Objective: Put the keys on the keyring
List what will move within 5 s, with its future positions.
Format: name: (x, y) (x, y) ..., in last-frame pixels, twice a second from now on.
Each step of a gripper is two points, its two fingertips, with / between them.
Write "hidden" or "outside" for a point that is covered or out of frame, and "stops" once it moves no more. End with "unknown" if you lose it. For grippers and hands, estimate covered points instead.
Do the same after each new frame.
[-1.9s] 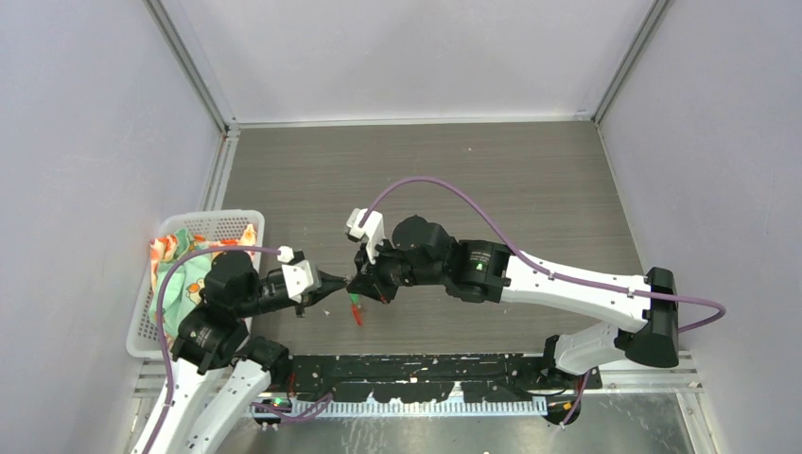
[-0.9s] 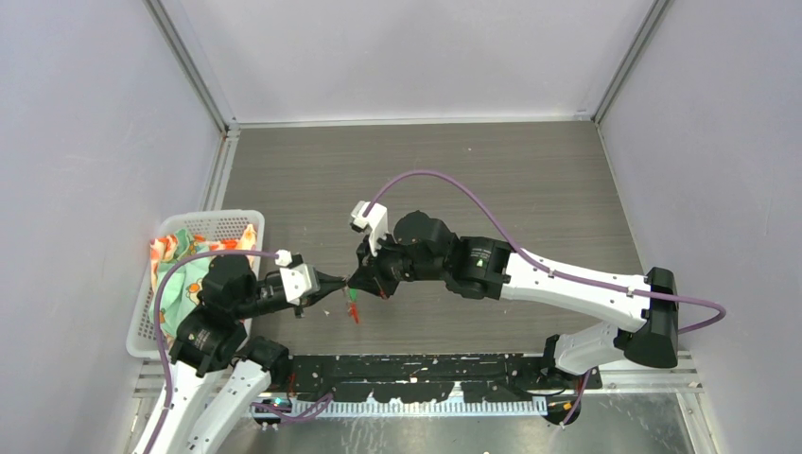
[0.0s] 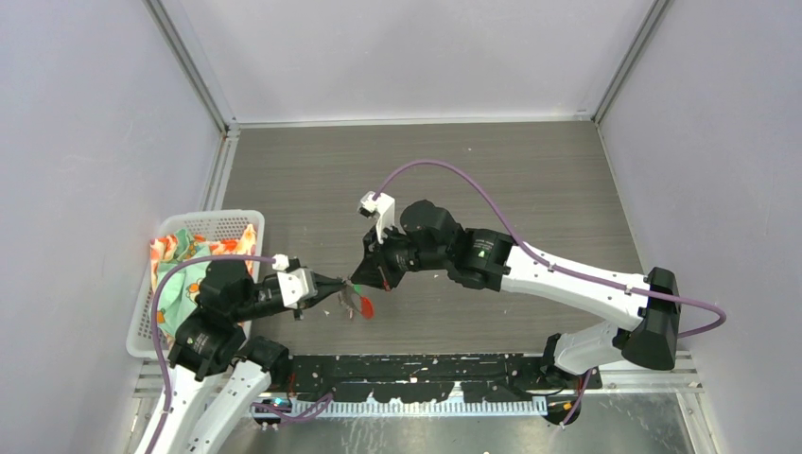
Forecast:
red-headed key: (363, 305) (362, 304) (366, 301) (368, 302) (367, 312) (368, 315) (370, 317) (367, 321) (359, 328) stops
green-headed key: (356, 288) (355, 287) (357, 286) (360, 288) (363, 295) (364, 297) (365, 300) (366, 303) (364, 308) (367, 304) (371, 307)
robot's left gripper: (346, 283)/(346, 284) (347, 283)/(347, 284) (348, 285)/(348, 286) (348, 287)/(348, 288) (350, 290)/(351, 291) (351, 292)/(351, 293) (351, 296)/(351, 297) (351, 297)/(351, 298) (351, 299)/(351, 300) (353, 293)/(354, 294) (356, 293)/(356, 294)
robot's right gripper: (355, 276)/(355, 276) (355, 275)/(355, 275) (354, 274)/(354, 274) (355, 277)/(355, 277) (359, 280)/(359, 280) (363, 284)/(363, 284) (362, 287)/(362, 287) (361, 291)/(361, 291) (362, 291)/(372, 278) (383, 267)/(392, 231) (390, 256)/(400, 225)

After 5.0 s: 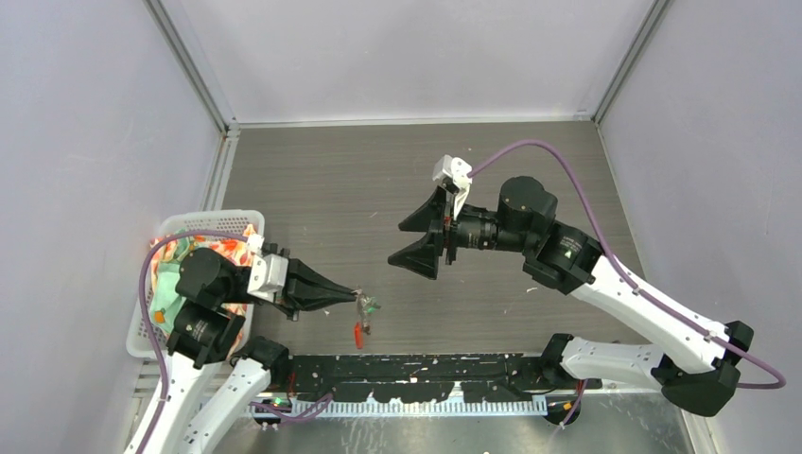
metal keyring: (358, 295) (362, 288) (364, 280) (364, 281) (366, 282) (372, 285) stops
red-headed key: (358, 330) (363, 322) (366, 315) (365, 315) (368, 314) stops
robot's left gripper: (356, 293)/(356, 294) (359, 285)/(359, 286) (362, 278)/(362, 279) (362, 278)/(362, 279) (362, 278)/(362, 279) (362, 267)/(362, 288) (364, 276)/(363, 288) (364, 283)/(362, 294) stops
robot's right gripper: (389, 257)/(398, 226) (379, 276)/(377, 254) (367, 286)/(365, 273) (364, 281)/(363, 270) (362, 272)/(362, 272) (368, 276)/(368, 276) (369, 285)/(369, 285) (367, 284)/(367, 284) stops

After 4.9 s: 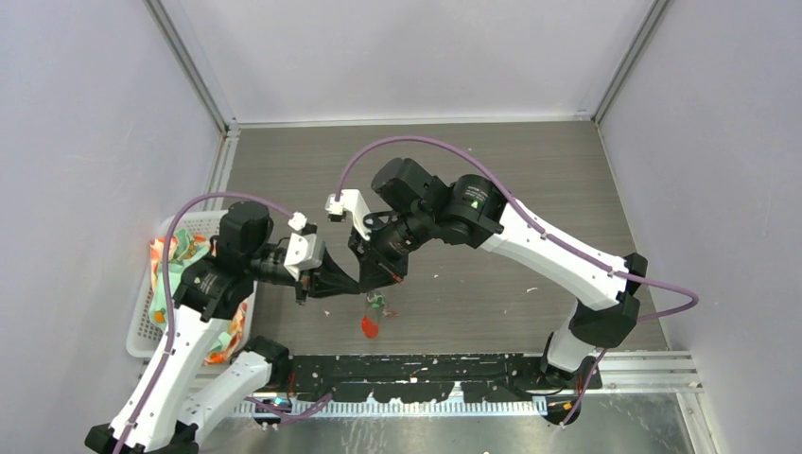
metal keyring: (367, 292) (369, 272) (368, 257) (369, 253) (370, 253) (370, 253) (370, 256) (371, 262) (372, 268) stops
red-headed key: (368, 322) (381, 305) (376, 290) (389, 285) (385, 286) (381, 287) (384, 291) (381, 296) (378, 302) (370, 304) (369, 305)
green-headed key: (376, 301) (380, 281) (377, 264) (378, 268) (376, 270) (375, 267) (379, 265) (378, 273) (376, 281) stops
robot's left gripper: (362, 289)/(362, 289) (366, 273)/(366, 274) (365, 254)/(365, 254) (365, 251)/(365, 251) (365, 249)/(365, 250) (365, 248)/(366, 249) (366, 251)/(366, 252) (366, 261)/(367, 261) (366, 262)/(366, 263) (366, 262)/(366, 262) (364, 254)/(364, 281)
robot's right gripper: (362, 287)/(362, 286) (373, 270)/(383, 244) (384, 266)/(395, 239) (379, 254)/(383, 246) (380, 254)/(380, 254) (374, 270)/(377, 262) (390, 265)/(395, 249) (377, 268)/(380, 253) (372, 264)/(373, 256) (372, 265)/(373, 261) (374, 267)/(374, 267)

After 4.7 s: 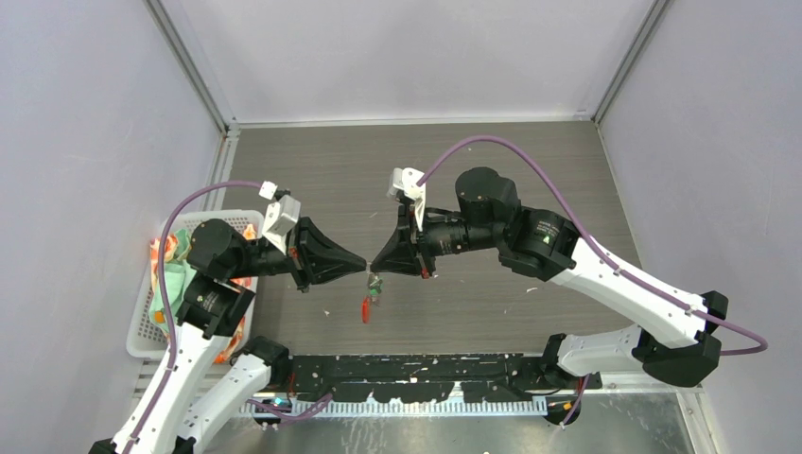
metal keyring: (371, 270) (376, 273) (380, 282) (373, 283) (375, 281) (376, 259) (375, 215) (373, 201) (371, 212) (370, 225) (368, 229)
red-headed key: (366, 305) (372, 306) (381, 316) (372, 315) (374, 313) (376, 293) (379, 253) (379, 235) (375, 250) (374, 267) (373, 271)
green-headed key: (375, 287) (381, 287) (386, 296) (379, 294) (381, 291) (385, 268) (386, 224) (385, 210) (383, 222) (380, 234) (376, 240)
robot's left gripper: (366, 262)/(366, 263) (365, 258)/(362, 287) (367, 274)/(365, 286) (368, 281)/(367, 285) (368, 278)/(368, 279) (373, 262)/(373, 263) (371, 205)/(371, 205) (372, 200)/(372, 200) (368, 213)/(368, 214) (367, 225)/(367, 225) (366, 228)/(366, 229)
robot's right gripper: (372, 265)/(372, 265) (375, 268)/(375, 268) (377, 276)/(377, 276) (370, 276)/(370, 276) (369, 278)/(369, 274) (406, 261)/(418, 232) (390, 259)/(401, 235) (362, 251)/(371, 233) (378, 265)/(384, 241) (392, 249)/(400, 226) (379, 232)/(383, 221)

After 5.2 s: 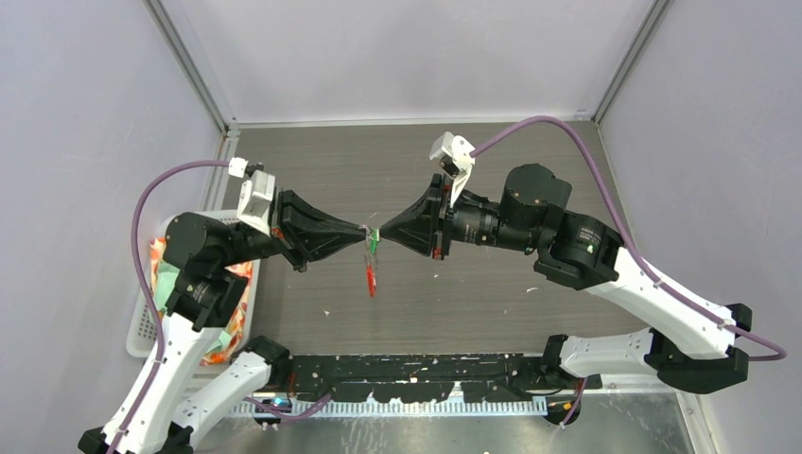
robot's right gripper: (380, 230)/(381, 228) (381, 252)/(390, 230) (377, 242)/(388, 217) (373, 226)/(379, 212) (373, 230)/(378, 221) (376, 232)/(382, 220) (372, 230)/(378, 217) (369, 230)/(373, 220) (371, 239)/(375, 228) (371, 236)/(374, 223) (363, 236)/(363, 236)

